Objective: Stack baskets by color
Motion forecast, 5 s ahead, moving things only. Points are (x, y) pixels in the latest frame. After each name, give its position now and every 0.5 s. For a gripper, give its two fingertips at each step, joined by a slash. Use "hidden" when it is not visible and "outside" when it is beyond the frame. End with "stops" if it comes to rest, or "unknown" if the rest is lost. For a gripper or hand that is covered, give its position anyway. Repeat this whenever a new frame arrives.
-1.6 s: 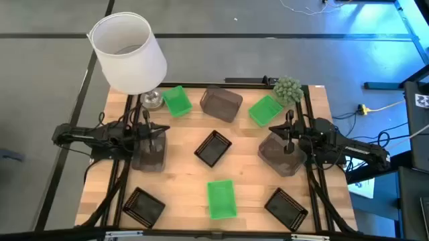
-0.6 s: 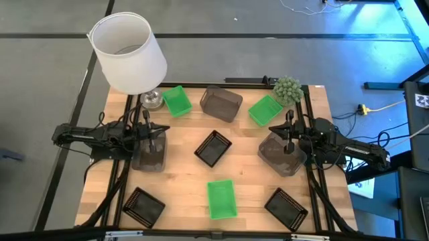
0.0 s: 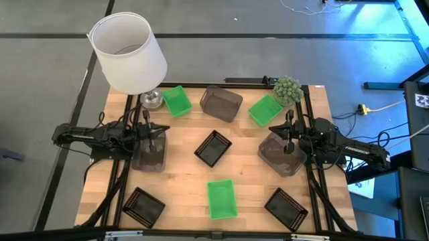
robot's left gripper: (170, 128)/(170, 128) (170, 128)/(170, 128) (159, 108)/(159, 108) (156, 113)/(156, 113) (160, 124)/(160, 124) (155, 129)/(157, 131) (159, 140)/(163, 141) (161, 146)/(164, 147) (162, 147)/(165, 148) stops

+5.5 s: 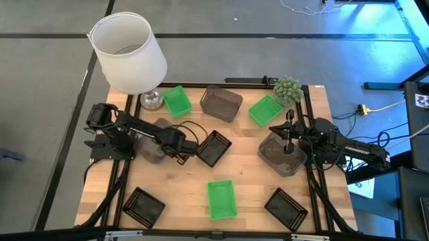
translucent gray basket: (156, 141) (173, 137) (182, 136) stops
robot's left gripper: (171, 150)/(171, 150) (181, 151)/(181, 151) (185, 150)/(185, 150) (186, 151)/(186, 153) (193, 137)/(193, 140) (191, 128)/(192, 131) (183, 129)/(183, 132) stops
robot's right gripper: (269, 128)/(269, 128) (269, 128)/(269, 128) (269, 128)/(269, 128) (269, 129)/(269, 129) (275, 126)/(275, 125) (267, 121)/(267, 120) (247, 113)/(247, 113) (235, 111)/(235, 110) (237, 114)/(236, 108) (234, 122)/(231, 116) (235, 120)/(232, 114)

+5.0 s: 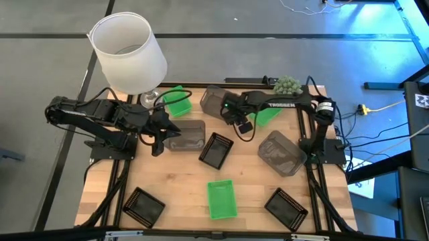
translucent gray basket: (184, 136) (184, 136) (184, 136) (184, 136) (184, 136) (188, 134) (199, 128) stops
translucent gray basket: (221, 104) (215, 104) (205, 105) (194, 108) (185, 119) (190, 124) (200, 123) stops
robot's left gripper: (181, 131)/(181, 134) (181, 130)/(181, 133) (181, 127)/(181, 130) (171, 109)/(172, 111) (167, 106)/(168, 108) (167, 106)/(168, 109) (166, 107)/(167, 109) (166, 107)/(167, 109) (166, 108)/(168, 110) stops
robot's right gripper: (235, 121)/(232, 115) (232, 120)/(232, 119) (229, 112)/(229, 112) (213, 128)/(213, 128) (205, 139)/(205, 139) (208, 141)/(208, 141) (217, 138)/(217, 138) (220, 136)/(219, 136) (221, 137)/(218, 134) (219, 133)/(216, 130) (246, 132)/(245, 129)

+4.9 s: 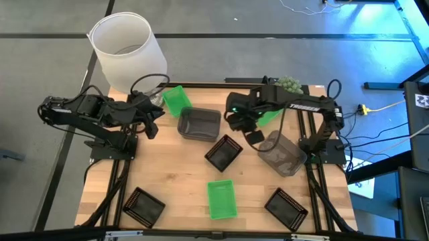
translucent gray basket: (282, 153) (282, 153) (282, 153) (282, 153) (282, 154) (281, 154) (270, 151) (245, 131) (230, 123) (227, 122) (225, 123)
robot's left gripper: (164, 109)/(165, 112) (164, 110)/(165, 112) (164, 110)/(165, 112) (164, 110)/(165, 112) (164, 110)/(165, 112) (164, 110)/(165, 112) (164, 110)/(165, 112) (164, 110)/(165, 112) (164, 110)/(166, 113) (165, 112)/(166, 115) (170, 116)/(171, 122)
robot's right gripper: (239, 130)/(238, 127) (263, 144)/(261, 141) (266, 146)/(264, 144) (264, 145)/(262, 142) (264, 146)/(261, 143) (259, 148)/(256, 145) (252, 142)/(252, 142) (232, 110)/(232, 110) (219, 102)/(219, 102) stops

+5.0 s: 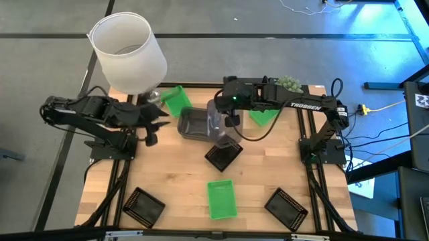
translucent gray basket: (199, 125) (199, 125) (199, 125) (199, 125) (199, 125) (207, 122) (214, 122) (221, 123) (221, 123) (224, 122) (227, 121)
translucent gray basket: (199, 124) (199, 124) (199, 124) (199, 124) (199, 124) (207, 120) (214, 120) (221, 121) (221, 121) (224, 121) (227, 121)
translucent gray basket: (225, 123) (223, 116) (228, 118) (230, 118) (213, 109) (212, 110) (218, 111) (226, 113) (227, 116) (227, 117) (228, 119)
robot's left gripper: (170, 116)/(171, 122) (193, 128)/(192, 134) (203, 135)/(200, 139) (202, 129)/(199, 133) (192, 124)/(191, 129) stops
robot's right gripper: (217, 100)/(217, 100) (221, 91)/(221, 91) (221, 96)/(221, 96) (217, 112)/(217, 112) (202, 101)/(202, 101) (199, 108)/(199, 108) (206, 109)/(206, 109) (211, 103)/(211, 103) (211, 106)/(211, 106) (215, 106)/(215, 106) (215, 106)/(212, 103)

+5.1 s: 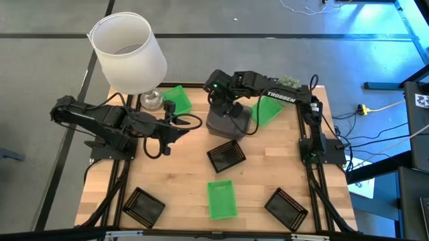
robot's left gripper: (190, 123)/(190, 129) (188, 121)/(188, 127) (178, 131)/(179, 137) (163, 163)/(162, 169) (150, 186)/(149, 192) (145, 193)/(144, 199) (148, 192)/(146, 198) (152, 194)/(150, 200) (156, 196)/(154, 202) (157, 195)/(156, 201) (159, 194)/(158, 200)
robot's right gripper: (214, 105)/(212, 103) (212, 103)/(210, 99) (240, 121)/(237, 118) (265, 130)/(261, 127) (269, 141)/(265, 138) (259, 136)/(256, 132) (262, 139)/(258, 136) stops

